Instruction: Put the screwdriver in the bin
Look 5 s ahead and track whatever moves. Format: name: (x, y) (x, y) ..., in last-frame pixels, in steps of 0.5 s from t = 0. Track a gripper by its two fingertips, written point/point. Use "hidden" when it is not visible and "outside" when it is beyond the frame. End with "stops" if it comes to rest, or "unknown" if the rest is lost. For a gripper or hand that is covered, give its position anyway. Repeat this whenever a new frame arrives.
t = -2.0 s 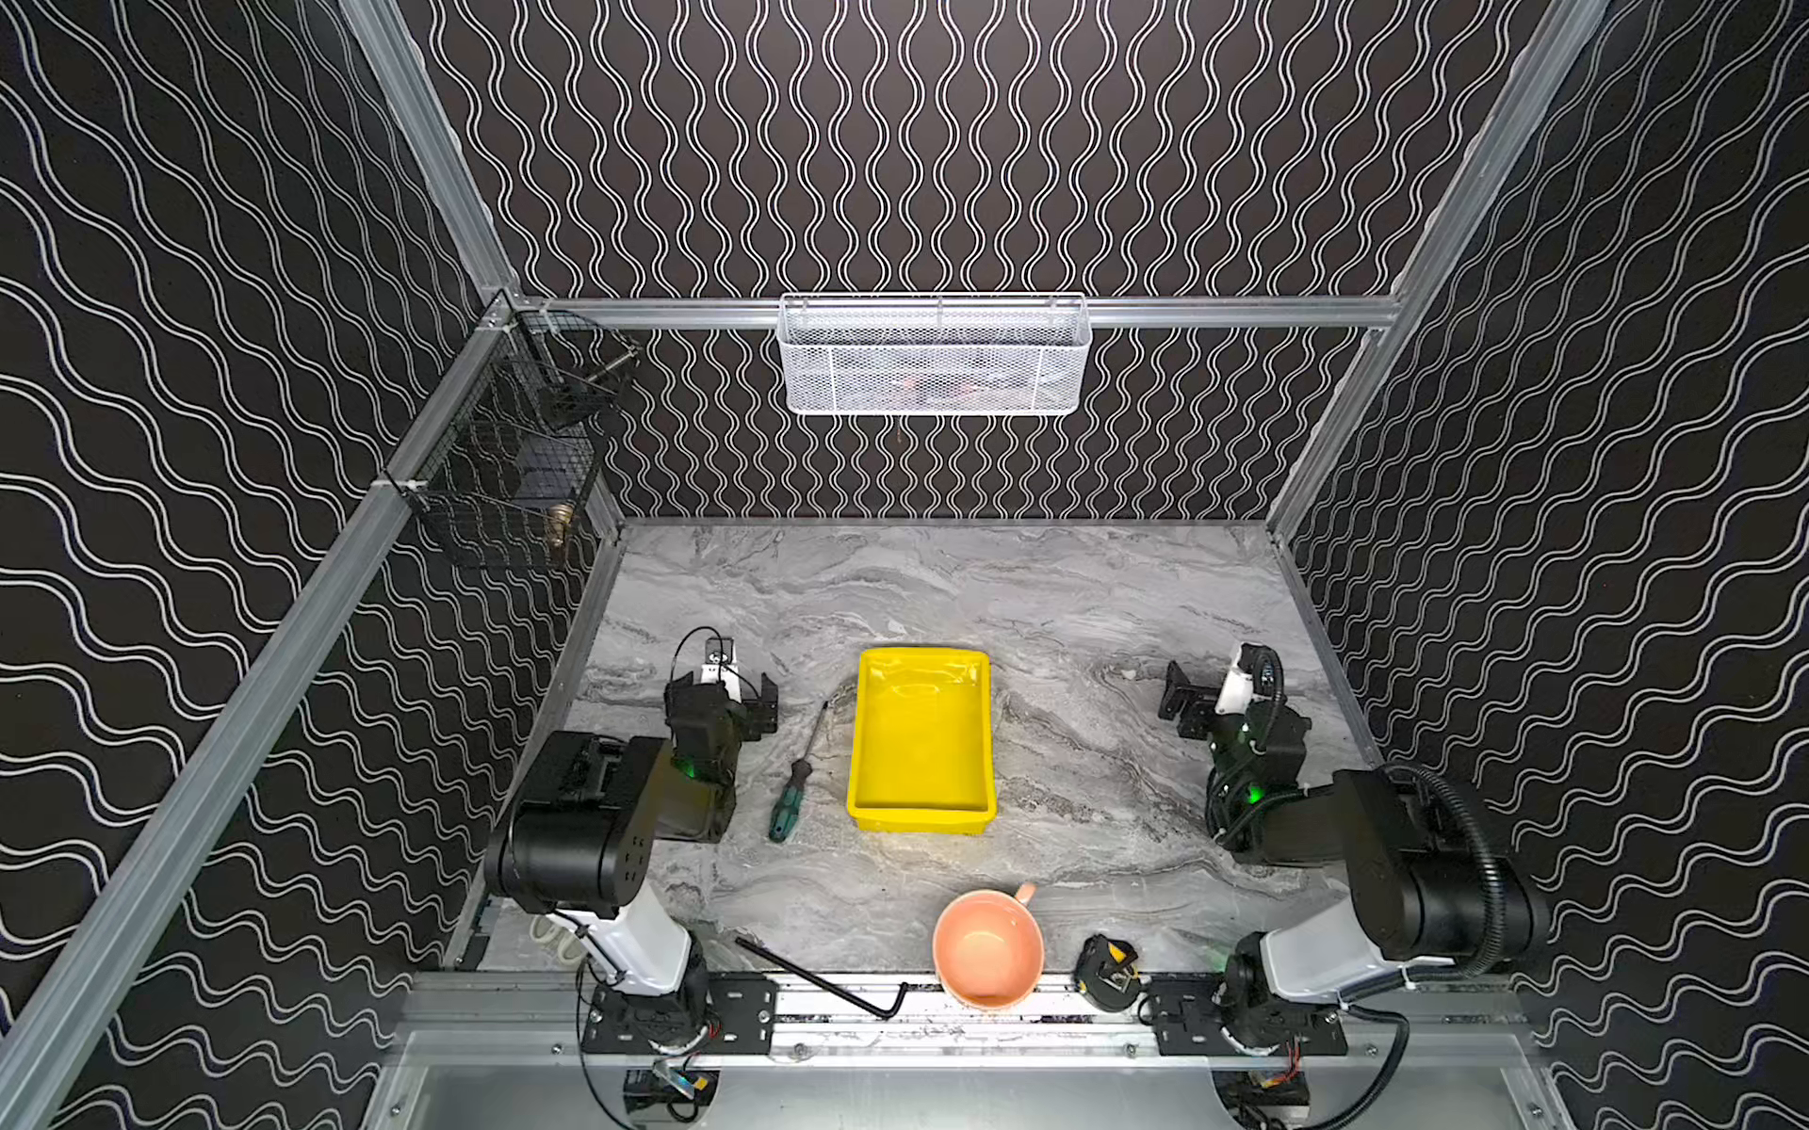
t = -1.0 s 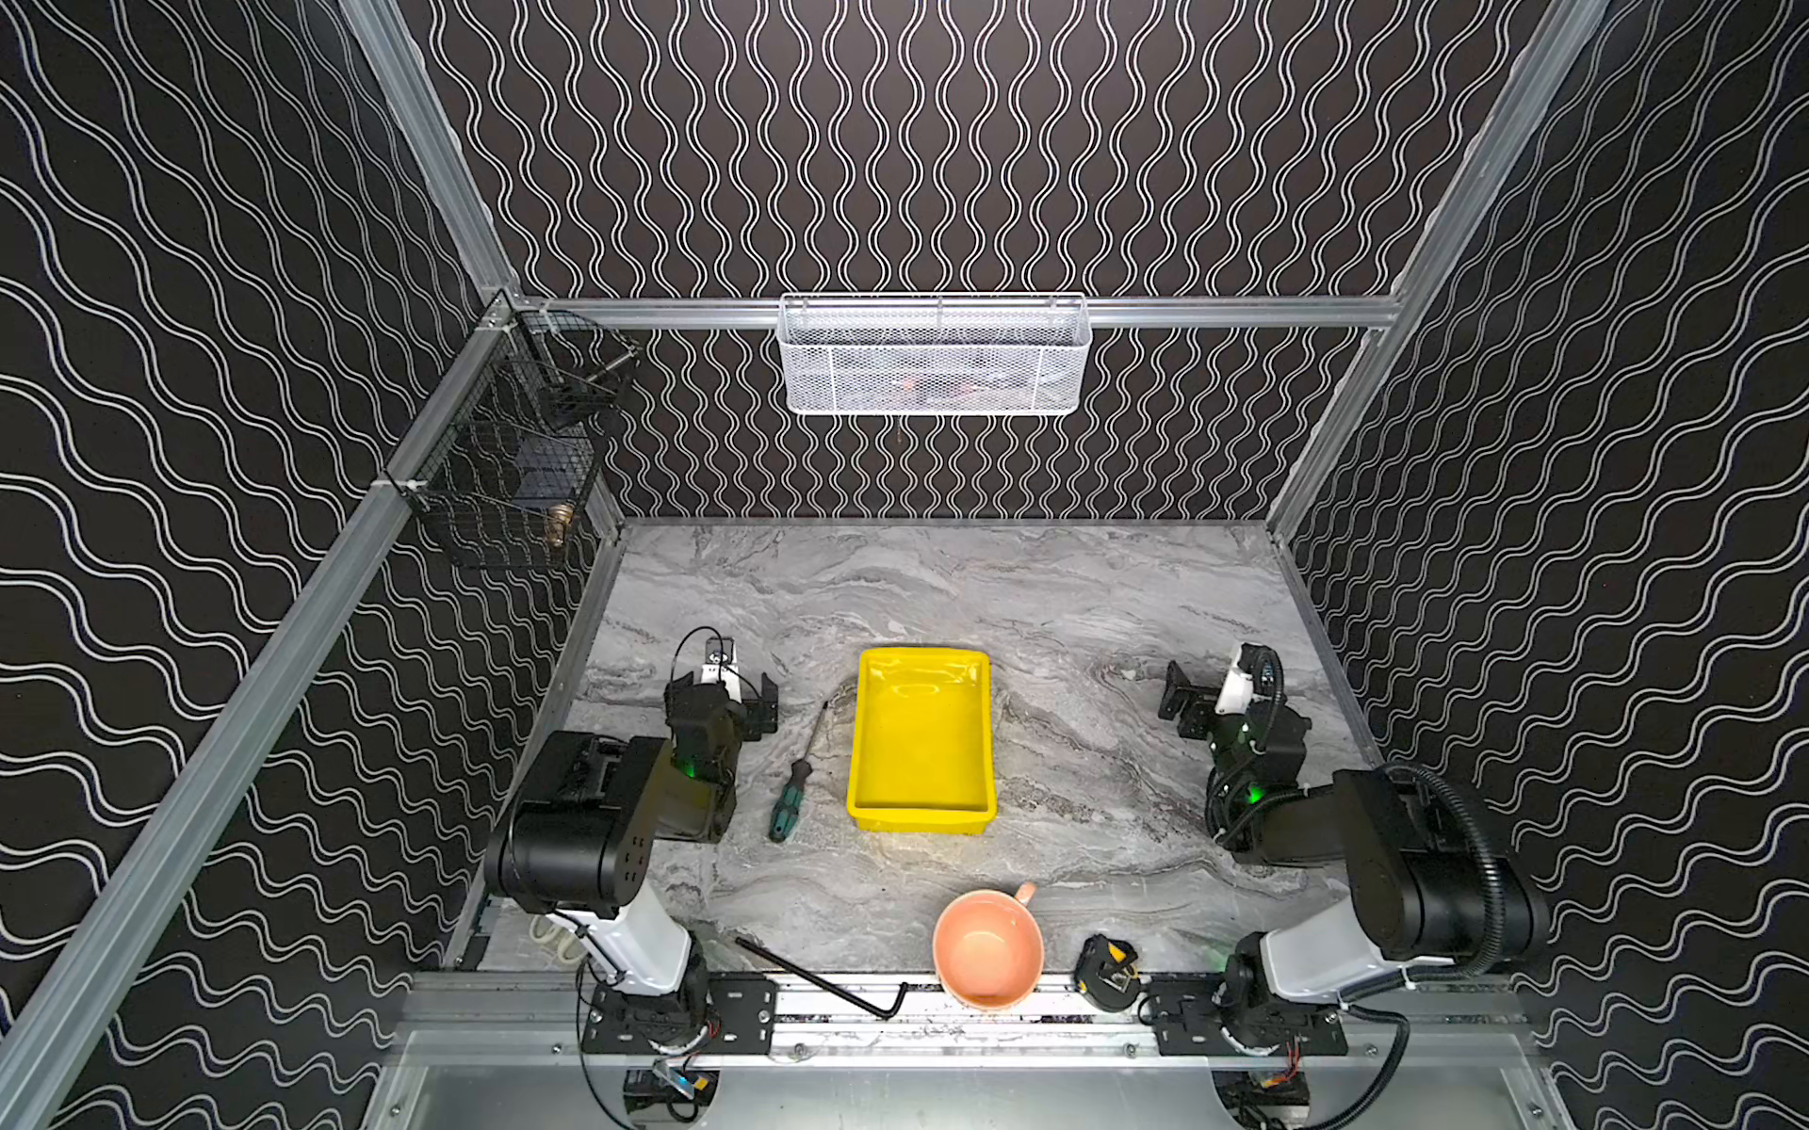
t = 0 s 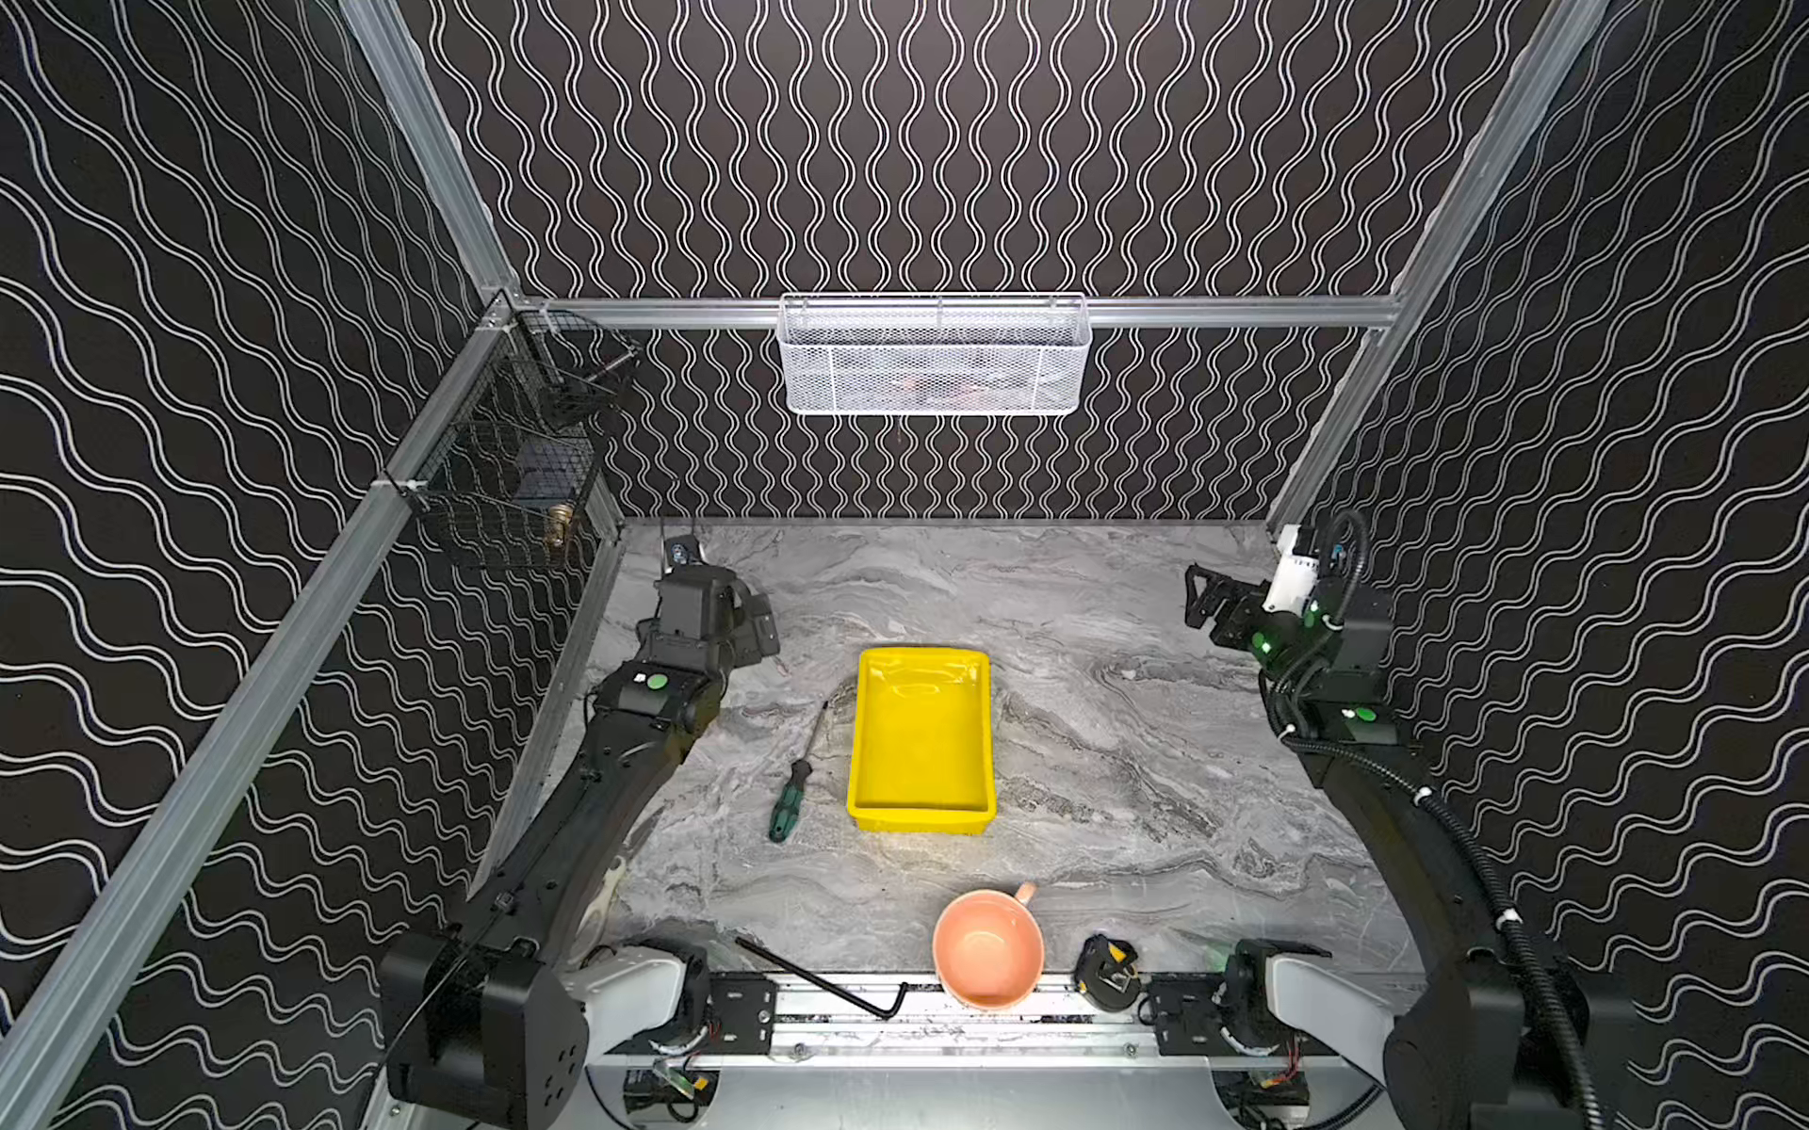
left gripper: (758, 596)/(774, 641) (780, 712)/(789, 757) (771, 768)/(806, 779) (768, 792)/(814, 795) (767, 797)/(813, 799) (773, 797)/(807, 799) (776, 789)/(806, 792) (777, 785)/(806, 788) (774, 798)/(802, 799) stops
right gripper: (1193, 568)/(1187, 621) (1148, 610)/(1173, 658) (1136, 635)/(1166, 676) (1134, 644)/(1165, 684) stops

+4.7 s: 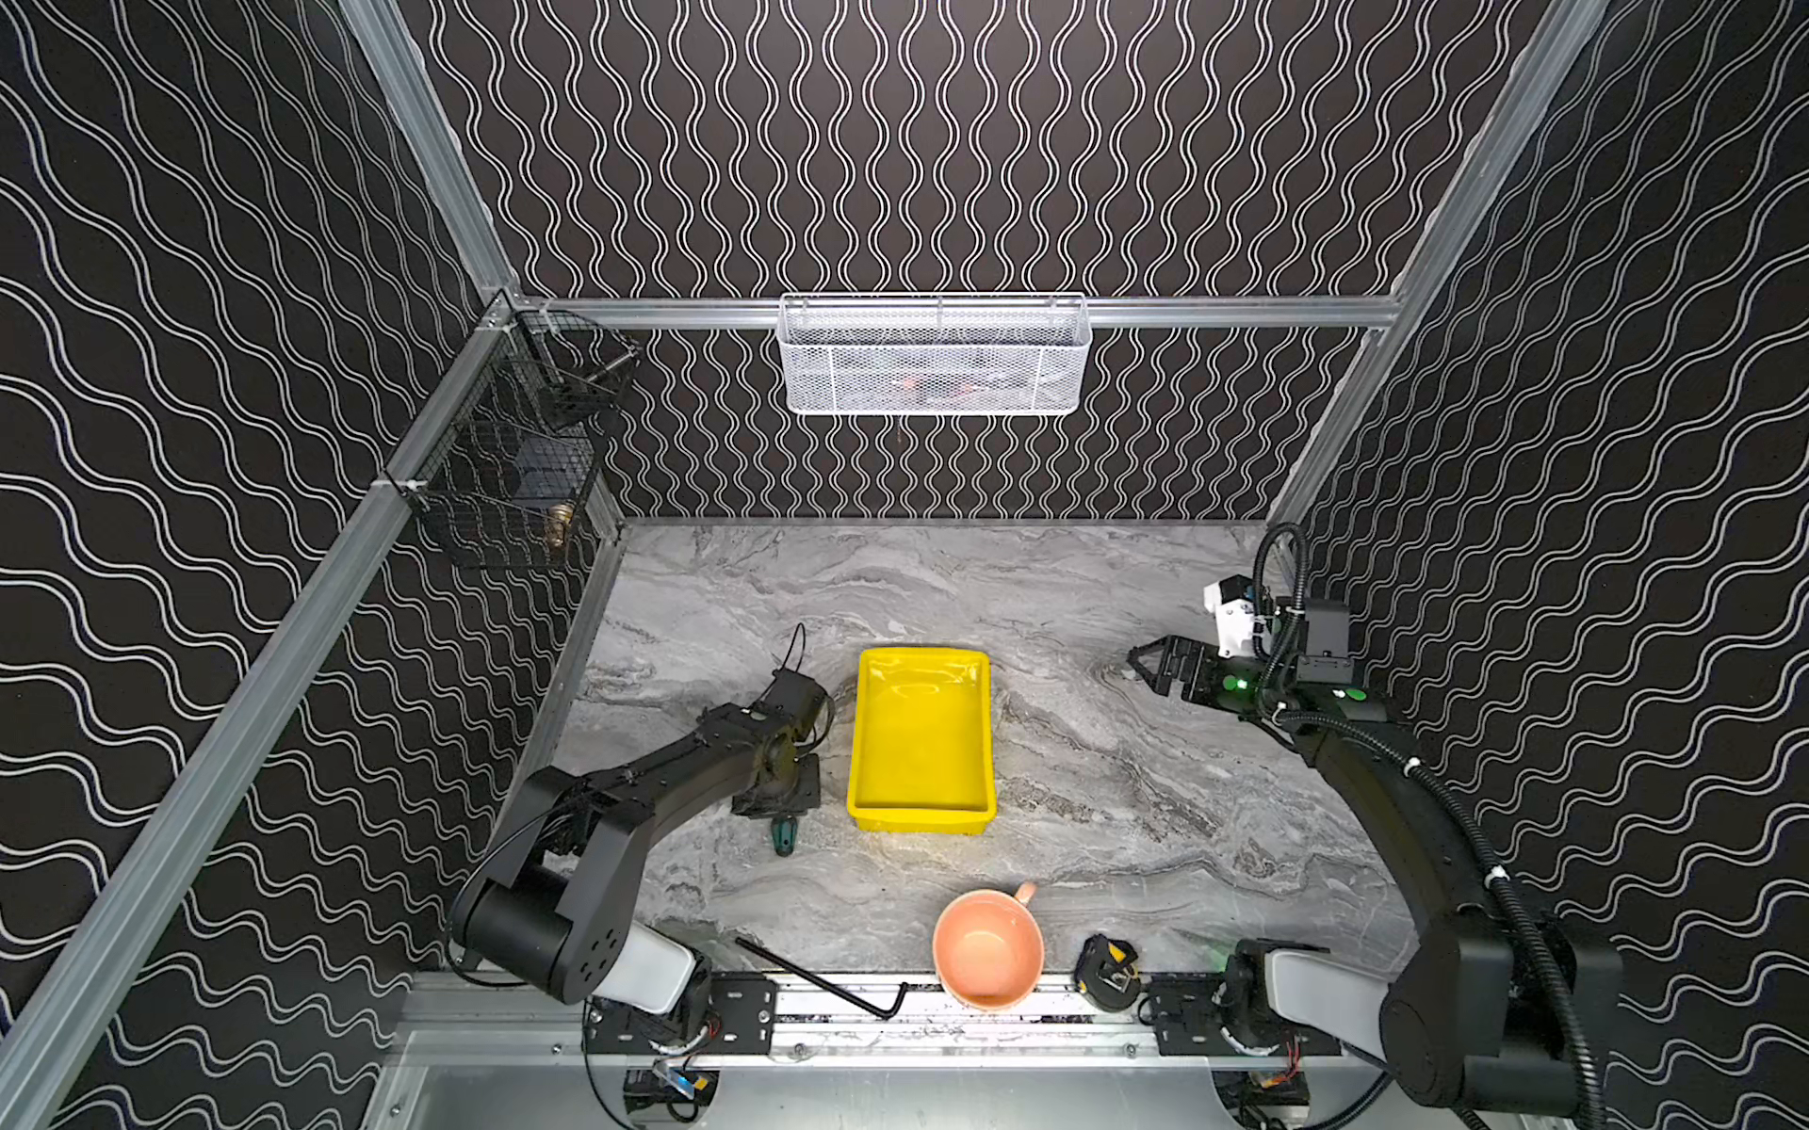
green-handled screwdriver: (789, 788) (789, 786) (789, 779) (811, 752) (870, 734) (935, 746) (943, 751) (939, 749) stops
left gripper: (774, 802)/(803, 802) (774, 799)/(803, 799) (774, 791)/(803, 791) (797, 764)/(825, 765) (854, 745)/(883, 750) (918, 757)/(945, 767) (926, 762)/(951, 773) (922, 760)/(947, 771) (911, 758)/(949, 777) (919, 741)/(965, 761) (915, 685)/(946, 714)

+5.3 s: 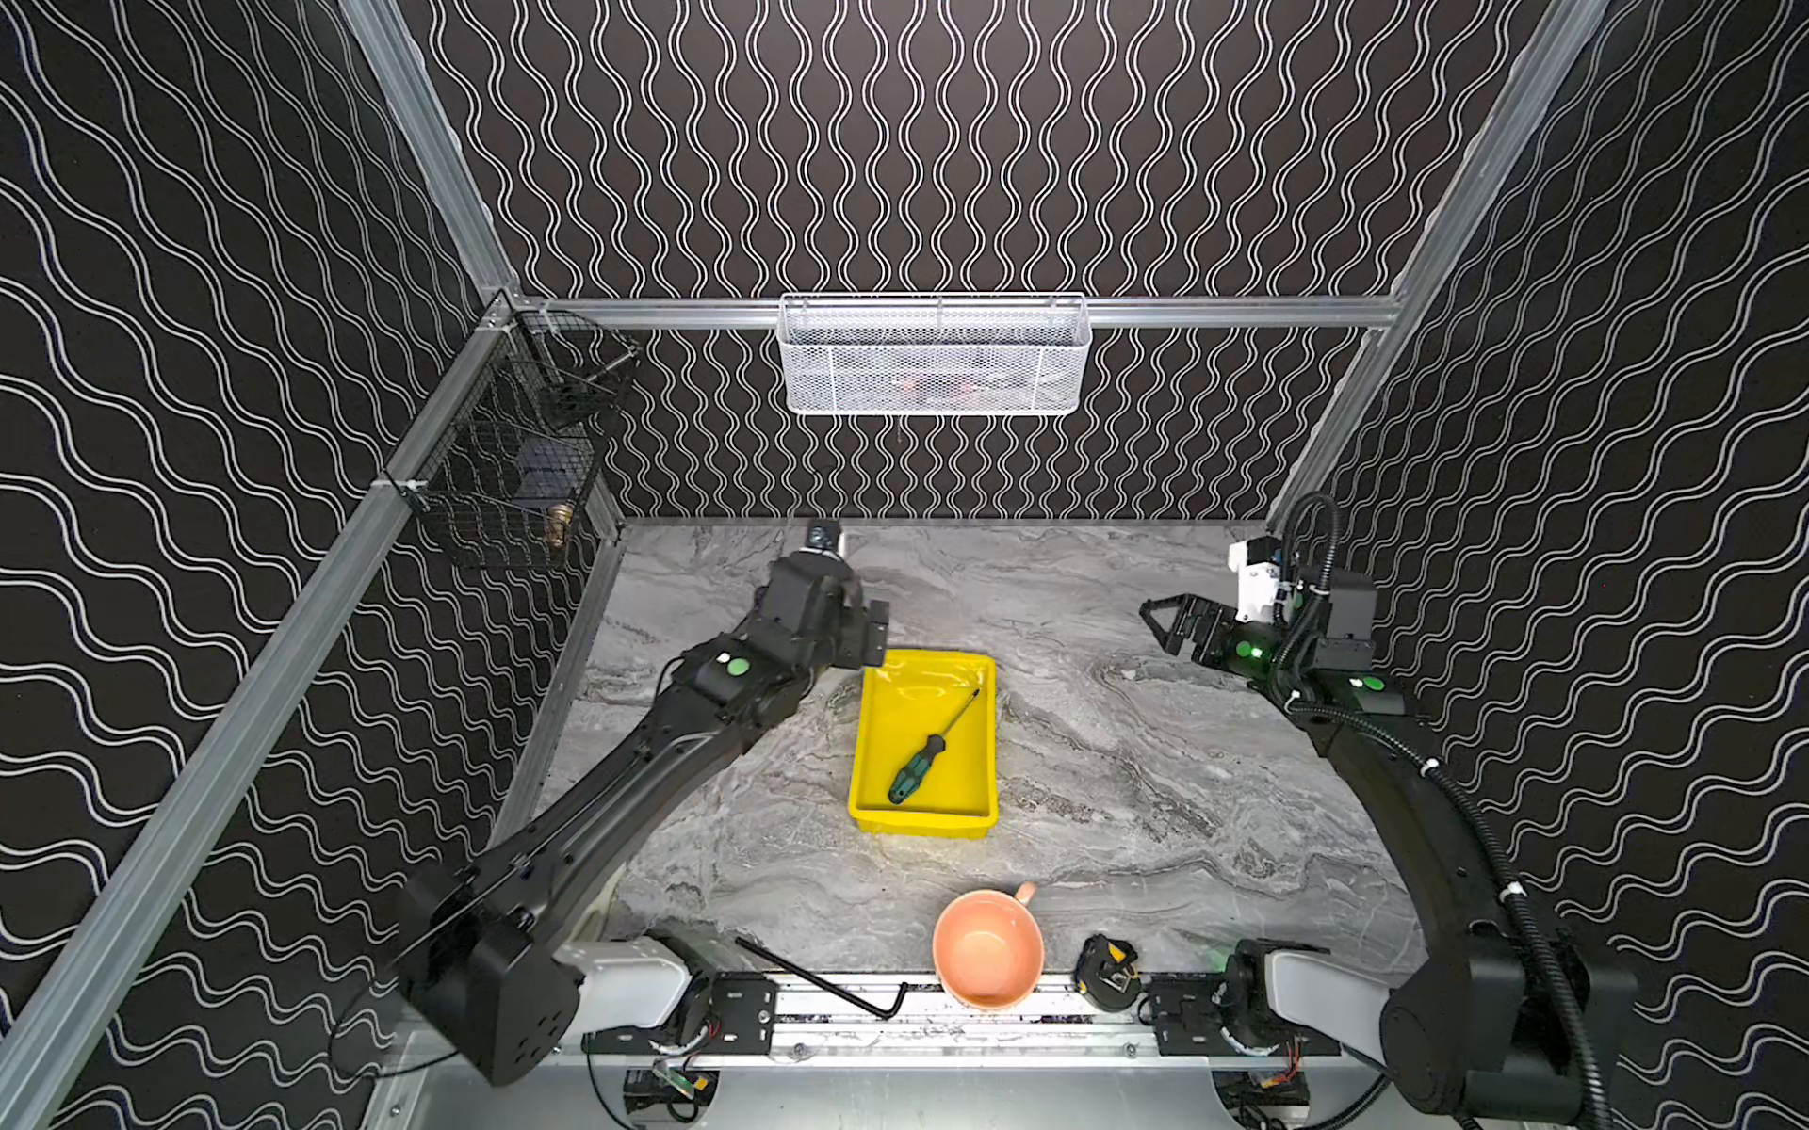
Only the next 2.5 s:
left gripper: (879, 607)/(876, 661) (789, 647)/(789, 695) (759, 674)/(763, 716) (763, 678)/(767, 719) stops
right gripper: (1142, 605)/(1170, 653) (1201, 616)/(1193, 664) (1183, 660)/(1173, 708) stops

